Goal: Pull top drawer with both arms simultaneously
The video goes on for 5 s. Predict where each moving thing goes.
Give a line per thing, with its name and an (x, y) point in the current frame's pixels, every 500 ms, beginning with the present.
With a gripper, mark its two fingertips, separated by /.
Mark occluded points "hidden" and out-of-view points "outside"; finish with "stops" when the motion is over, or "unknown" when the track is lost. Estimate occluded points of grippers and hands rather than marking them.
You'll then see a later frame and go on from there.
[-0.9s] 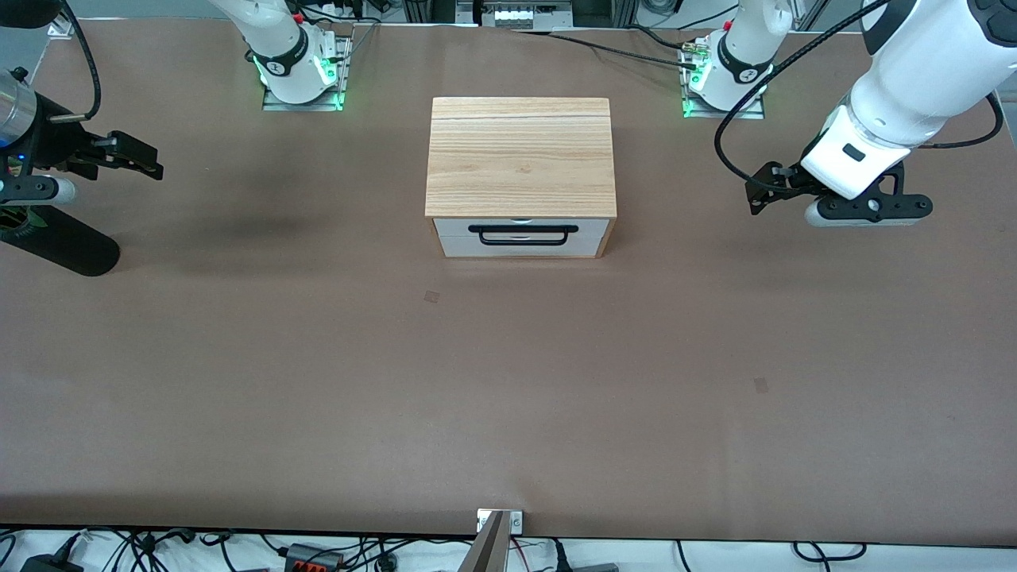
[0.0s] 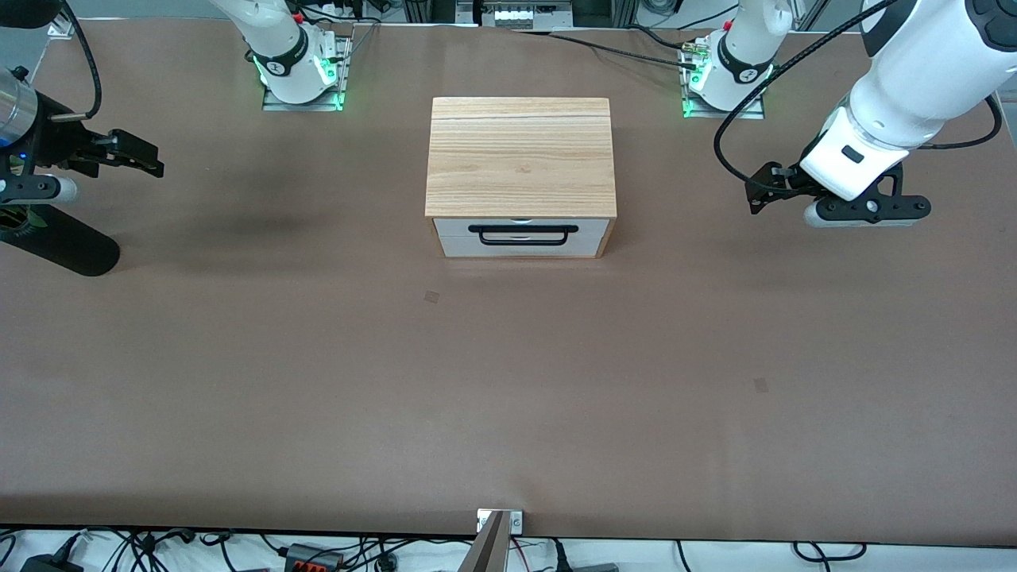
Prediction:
robot's left gripper: (753, 209)/(813, 207) (750, 211)/(809, 211) (727, 229)/(784, 231) (682, 246)/(731, 248) (621, 251)/(657, 260) (589, 264)/(611, 276) (565, 247)/(574, 259) (552, 231)/(559, 242) stops
robot's right gripper: (99, 172)/(158, 172) (99, 172)/(158, 171) (100, 172)/(159, 171) (124, 180)/(182, 178) (238, 218)/(281, 209) (390, 254)/(422, 246) (452, 262)/(467, 250) (485, 253)/(492, 243) (486, 247)/(492, 237) (494, 241)/(498, 235) (496, 241)/(498, 237)

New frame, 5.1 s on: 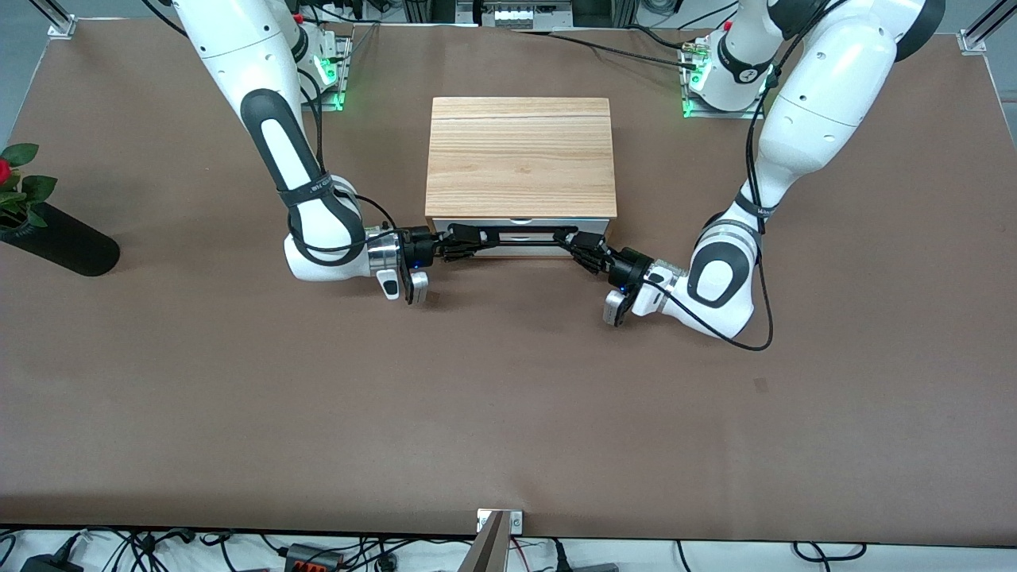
white-fronted wooden drawer with black handle: (521, 172) (521, 181) (521, 198) (521, 206) stops
robot's left gripper: (554, 235)/(554, 239) (554, 244)/(554, 248) (555, 267)/(555, 270) (556, 275)/(556, 279) (562, 277)/(564, 293) (584, 294)/(589, 321) (631, 308)/(652, 342) (709, 287)/(750, 325) (763, 254)/(822, 269) (755, 237)/(815, 242) (743, 210)/(803, 215)
robot's right gripper: (496, 241)/(498, 237) (496, 249)/(498, 245) (496, 273)/(497, 268) (483, 294)/(486, 288) (455, 310)/(463, 292) (404, 319)/(421, 295) (296, 321)/(330, 292) (170, 274)/(219, 246) (109, 231)/(170, 215) (96, 233)/(157, 218) (102, 215)/(161, 212)

